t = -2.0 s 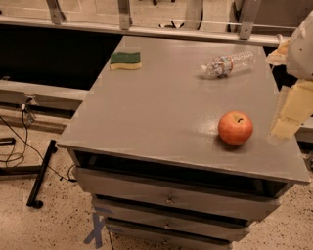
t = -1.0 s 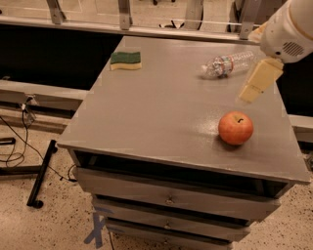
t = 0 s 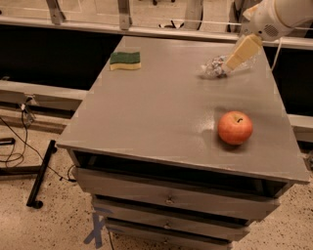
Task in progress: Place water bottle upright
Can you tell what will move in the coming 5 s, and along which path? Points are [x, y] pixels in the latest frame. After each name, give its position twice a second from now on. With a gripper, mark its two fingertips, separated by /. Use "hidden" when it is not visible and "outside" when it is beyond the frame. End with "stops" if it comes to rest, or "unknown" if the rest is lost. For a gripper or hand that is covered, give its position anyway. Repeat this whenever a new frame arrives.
clear plastic water bottle: [229, 65] [229, 65] [229, 65] [229, 65] [229, 65] [229, 66] [226, 65] [222, 55] [220, 49] [218, 44] [217, 39]
robot gripper with yellow fingers: [225, 70]/[244, 15] [223, 73]/[236, 23] [224, 78]/[232, 32] [222, 81]/[228, 37] [221, 83]/[224, 44] [218, 78]/[219, 54] [215, 75]/[216, 56] [209, 64]/[210, 46] [207, 55]/[209, 38] [207, 46]/[211, 31] [207, 37]/[213, 23]

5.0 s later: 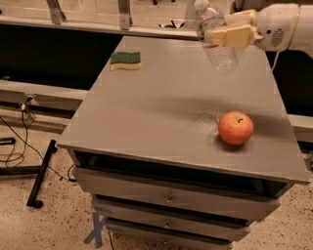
clear plastic water bottle: [217, 39] [213, 39] [213, 37] [216, 38] [222, 45] [227, 55] [232, 62] [236, 64] stops
robot gripper with yellow fingers: [207, 37]/[213, 23] [206, 37]/[212, 25] [207, 35]/[213, 25] [212, 36]/[218, 27] [218, 43]/[225, 34] [224, 52]/[231, 44] [229, 58]/[236, 50] [234, 59]/[241, 52] [236, 61]/[242, 54] stops

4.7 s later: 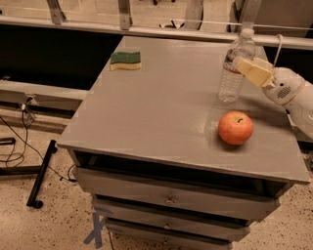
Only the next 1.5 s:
robot gripper with yellow fingers: [235, 62]/[242, 56] [235, 64]/[244, 55] [236, 71]/[249, 56] [248, 80]/[261, 60]

